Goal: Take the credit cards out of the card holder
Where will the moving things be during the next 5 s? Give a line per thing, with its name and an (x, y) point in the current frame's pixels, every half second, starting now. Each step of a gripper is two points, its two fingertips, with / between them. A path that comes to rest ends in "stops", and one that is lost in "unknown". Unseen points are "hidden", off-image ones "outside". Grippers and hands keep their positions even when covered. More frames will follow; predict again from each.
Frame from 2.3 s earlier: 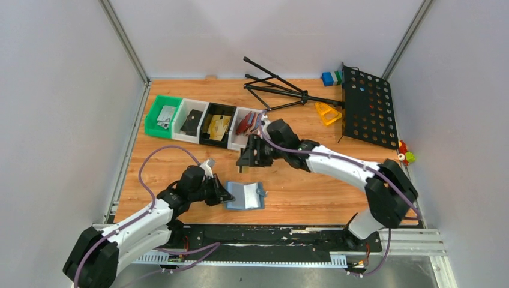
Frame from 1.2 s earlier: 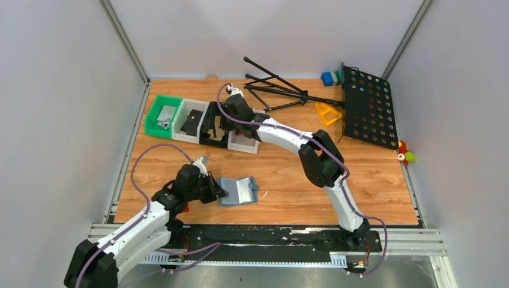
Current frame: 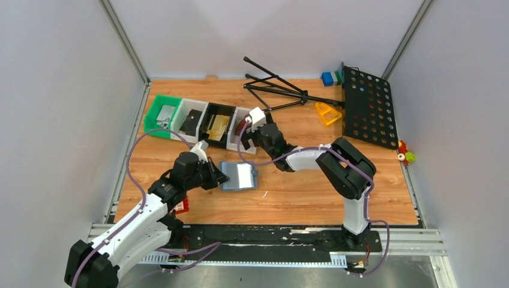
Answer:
blue card holder: (238, 176) (239, 176) (241, 178) (244, 180) (248, 193) (249, 195) (250, 198) (251, 200) (251, 200) (255, 201) (257, 202)
robot's left gripper: (228, 178)/(228, 178) (227, 179)/(227, 179) (228, 179)/(228, 179) (232, 182)/(232, 182) (238, 194)/(238, 194) (240, 196)/(240, 196) (241, 199)/(241, 199) (241, 200)/(241, 200) (243, 200)/(243, 200) (245, 198)/(247, 198) (247, 198)/(249, 198)
robot's right gripper: (242, 135)/(261, 123) (241, 136)/(258, 122) (259, 129)/(281, 115) (273, 159)/(293, 151) (268, 182)/(285, 174) (256, 202)/(270, 196) (247, 205)/(259, 201) (250, 203)/(256, 202) (255, 207)/(257, 207) stops

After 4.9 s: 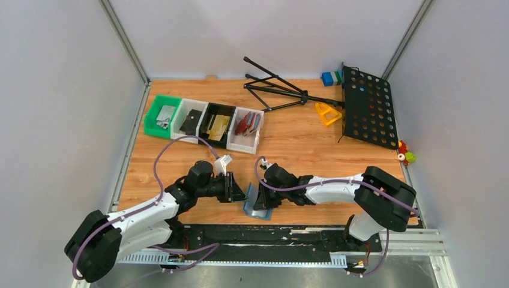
robot's right gripper: (254, 208)/(255, 208) (255, 208)/(255, 208) (255, 209)/(256, 208) (259, 209)/(260, 209) (256, 206)/(257, 206) (251, 204)/(252, 204) (260, 205)/(265, 205) (265, 200)/(274, 200) (261, 203)/(265, 203) (256, 204)/(259, 204) (255, 204)/(258, 204)

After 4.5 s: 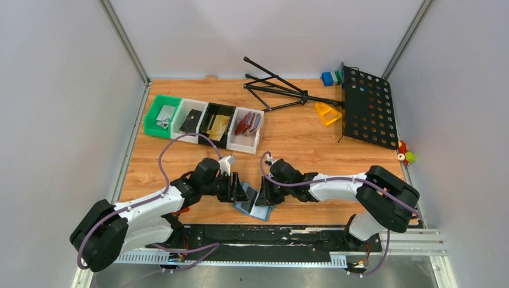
blue card holder: (254, 201) (255, 201) (255, 200) (257, 196) (260, 191) (261, 187) (261, 185) (256, 185) (248, 187) (240, 190) (239, 190)
black credit card: (249, 199) (249, 199) (250, 198) (252, 193) (255, 190) (256, 185) (257, 184) (268, 183) (264, 177) (258, 170) (251, 168)
robot's left gripper: (243, 200)/(250, 200) (246, 201)/(248, 201) (247, 202)/(247, 202) (249, 196)/(249, 196) (252, 193)/(252, 193) (253, 188)/(253, 188) (252, 187)/(252, 187) (246, 185)/(246, 185) (232, 190)/(238, 189) (225, 178)/(235, 177) (243, 171)/(246, 171)
robot's right gripper: (256, 204)/(259, 204) (255, 204)/(258, 204) (258, 203)/(262, 203) (259, 197)/(264, 198) (257, 192)/(260, 194) (259, 187)/(260, 188) (260, 186)/(260, 186) (268, 186)/(268, 186) (271, 177)/(271, 177) (261, 170)/(261, 170) (256, 171)/(256, 171)

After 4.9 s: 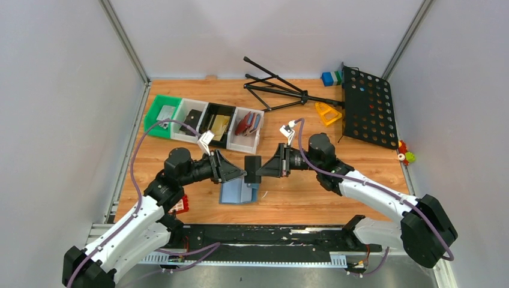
blue card holder: (239, 190) (239, 190) (239, 190) (239, 190) (239, 190) (239, 190) (238, 190) (235, 190) (232, 192) (233, 193) (253, 187)
black credit card: (253, 169) (235, 157) (218, 144) hidden hidden hidden (192, 122) stops
robot's left gripper: (242, 172)/(246, 171) (247, 168)/(247, 168) (222, 145)/(222, 145) (191, 131)/(191, 131) (191, 113)/(191, 113) (184, 111)/(197, 115) (208, 172)/(208, 172) (218, 188)/(218, 188) (228, 184)/(228, 184) (217, 185)/(217, 185) (215, 182)/(215, 182)
robot's right gripper: (256, 171)/(256, 171) (254, 171)/(254, 171) (260, 169)/(269, 168) (272, 170)/(285, 167) (276, 172)/(289, 169) (272, 175)/(288, 174) (271, 179)/(279, 179) (258, 188)/(263, 187) (236, 188)/(240, 187) (235, 188)/(237, 187) (258, 181)/(261, 181)

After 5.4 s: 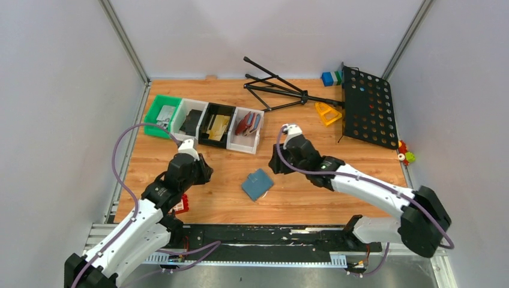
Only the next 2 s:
robot's left gripper: (209, 169)/(212, 169) (184, 153)/(205, 150) (165, 155)/(187, 151) (168, 145)/(189, 143) (170, 141)/(191, 140)
robot's right gripper: (270, 163)/(280, 161) (308, 148)/(333, 149) (335, 142)/(360, 147) (336, 143)/(360, 146) (332, 140)/(355, 140)

